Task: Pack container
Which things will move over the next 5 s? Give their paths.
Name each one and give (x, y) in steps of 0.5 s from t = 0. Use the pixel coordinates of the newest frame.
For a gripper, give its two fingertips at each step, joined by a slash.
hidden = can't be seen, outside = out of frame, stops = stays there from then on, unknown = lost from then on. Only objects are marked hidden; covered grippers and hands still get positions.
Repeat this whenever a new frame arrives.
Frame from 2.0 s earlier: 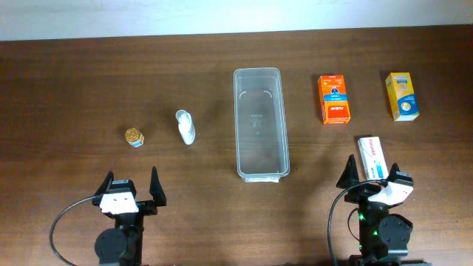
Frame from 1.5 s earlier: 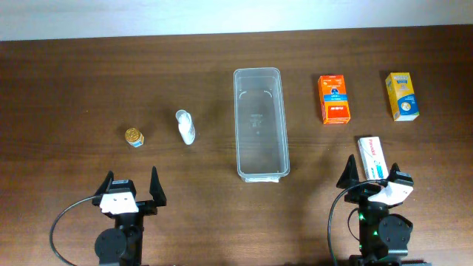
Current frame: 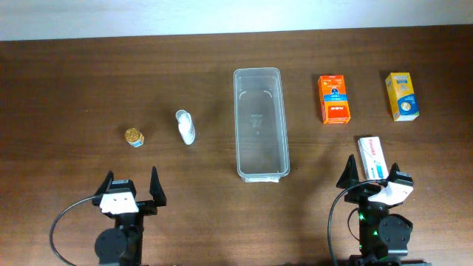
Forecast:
robot's right gripper: (352, 156)/(389, 164) (346, 156)/(382, 161) (346, 144)/(387, 141) (334, 99)/(373, 97) (325, 93)/(359, 93) (325, 90)/(359, 89) (320, 97)/(352, 96) (319, 99)/(350, 97) (318, 104)/(348, 103) (324, 103)/(342, 102) (324, 103)/(342, 102)

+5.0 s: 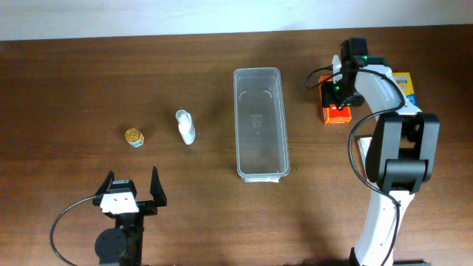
orange box: (335, 99) (329, 95) (309, 84) (278, 85) (260, 95) (259, 114) (259, 121) stops
robot's right gripper: (324, 103)/(342, 102) (327, 95)/(346, 95) (312, 73)/(333, 76) (259, 91)/(282, 91) (248, 96)/(270, 96) (248, 107)/(269, 107) (248, 112)/(269, 112) (248, 111)/(267, 110) (258, 112)/(263, 112) (256, 114)/(260, 114) (263, 111)/(265, 111)

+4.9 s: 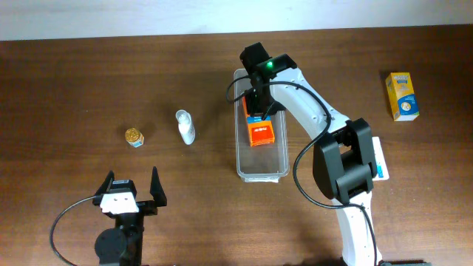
robot's right gripper: (261, 112)/(263, 112) (268, 110)/(269, 110) (269, 113)/(269, 112) (268, 115)/(268, 115) (266, 116)/(266, 116) (263, 116)/(263, 116) (261, 113)/(261, 113) (274, 113)/(274, 113) (272, 115)/(272, 115) (268, 118)/(269, 118) (264, 119)/(264, 119)

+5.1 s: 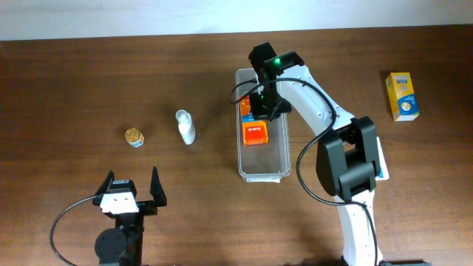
robot's right gripper: (264, 118)/(264, 118) (263, 115)/(263, 115) (269, 80)/(284, 78) (370, 52)/(409, 57) (405, 84)/(444, 89) (395, 88)/(430, 85) (396, 93)/(429, 93) (390, 101)/(422, 100) (386, 106)/(417, 105) (386, 105)/(415, 105) (389, 101)/(413, 101)

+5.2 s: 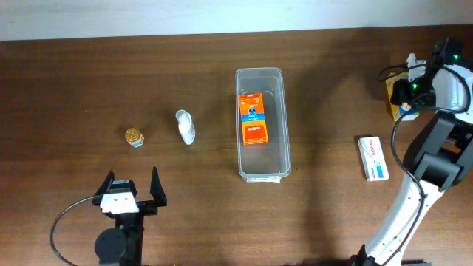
yellow and blue box: (402, 97) (395, 84) (388, 71) (328, 64) (268, 78) (261, 92) (264, 104) (262, 110) (256, 113) (250, 116) (249, 116)
robot's right gripper: (392, 101)/(410, 101) (392, 101)/(407, 102) (380, 76)/(396, 77) (316, 66)/(331, 67) (249, 85)/(266, 83) (249, 89)/(264, 88) (252, 109)/(267, 108) (250, 114)/(264, 114) (244, 115)/(259, 115) (238, 118)/(258, 118) (243, 108)/(267, 108)

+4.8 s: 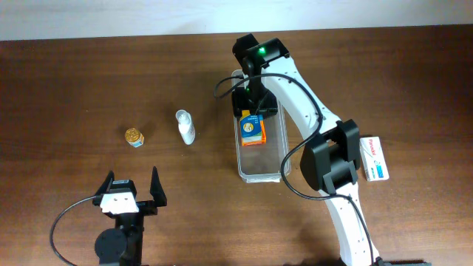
robot's right gripper: (238, 118)/(260, 117) (259, 76)/(287, 78) (328, 82)/(370, 87) (355, 154)/(394, 154) (355, 163)/(390, 162) (358, 163)/(391, 162) (356, 161)/(388, 160) (355, 160)/(388, 159) (354, 161)/(386, 160) (360, 161)/(381, 160) (362, 159)/(379, 160)

